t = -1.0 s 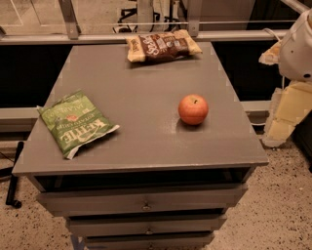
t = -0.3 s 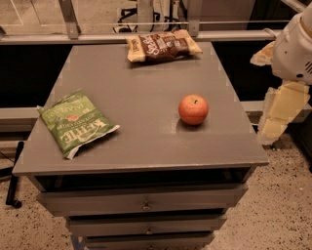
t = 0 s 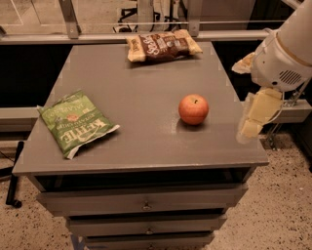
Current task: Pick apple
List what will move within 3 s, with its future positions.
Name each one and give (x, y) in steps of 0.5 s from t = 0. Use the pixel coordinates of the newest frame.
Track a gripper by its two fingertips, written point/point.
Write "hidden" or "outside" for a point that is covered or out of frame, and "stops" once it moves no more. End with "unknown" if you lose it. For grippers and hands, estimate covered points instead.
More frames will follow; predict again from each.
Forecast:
red apple: (193, 109) (193, 109) (193, 109) (193, 109) (193, 109) (195, 100) (197, 88)
robot gripper: (242, 140)/(234, 69) (218, 137)/(216, 74) (200, 135)/(206, 78) (195, 129)/(200, 87) (189, 123)/(194, 96) (191, 114)/(197, 87) (194, 102)/(198, 75)

